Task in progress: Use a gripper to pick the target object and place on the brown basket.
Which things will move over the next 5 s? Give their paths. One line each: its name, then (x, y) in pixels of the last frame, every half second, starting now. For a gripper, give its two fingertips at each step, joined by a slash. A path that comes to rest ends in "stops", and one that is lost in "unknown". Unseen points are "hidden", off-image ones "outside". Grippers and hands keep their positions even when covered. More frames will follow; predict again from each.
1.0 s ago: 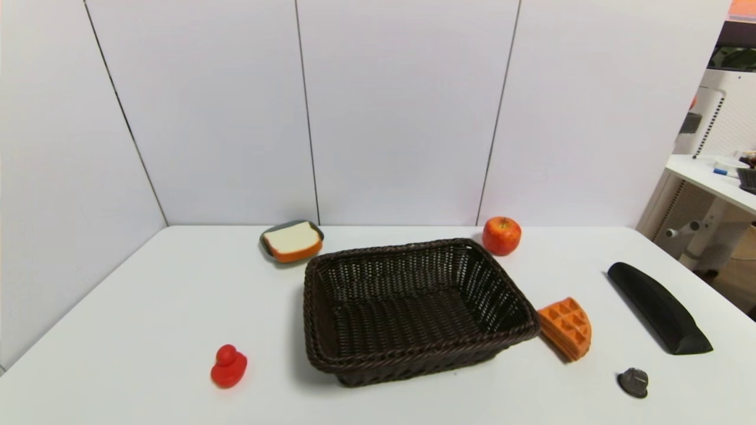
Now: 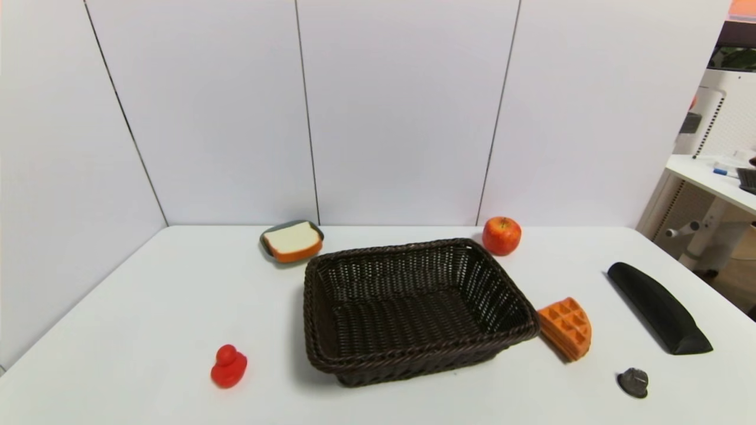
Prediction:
slice of toy bread: (293, 241) (293, 241) (293, 241) (293, 241) (293, 241) (293, 241) (293, 241) (294, 240) (294, 237) (293, 227) (288, 210)
robot's left gripper: outside outside/(43, 383) (5, 194)/(93, 239) (142, 176)/(193, 223) (220, 189)/(252, 227) (252, 210)/(276, 246) (280, 227)/(301, 261) (287, 230)/(307, 263) (293, 237)/(303, 254) (295, 233)/(298, 237) (283, 203)/(287, 207)

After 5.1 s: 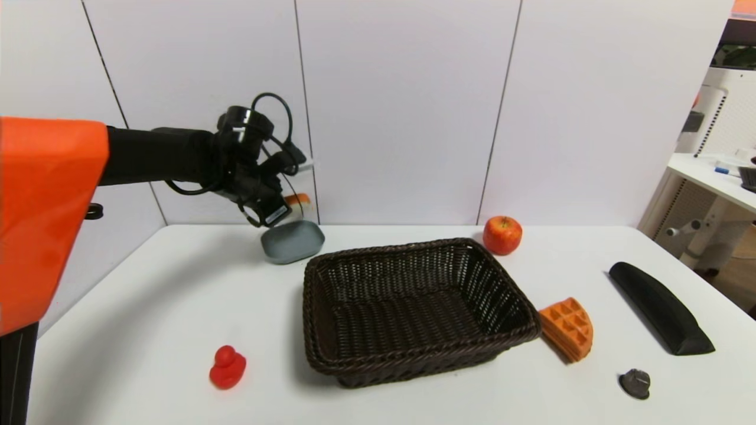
slice of toy bread: (287, 208) (302, 174) (347, 208) (372, 284) (372, 318) (370, 309) stops
robot's left gripper: (282, 195)/(285, 200) (293, 161)/(297, 166) (324, 193)/(326, 201) (361, 251)/(363, 261) (363, 247)/(372, 291) (299, 233)/(310, 300) (137, 306)/(168, 380) (2, 376)/(81, 415) outside outside outside

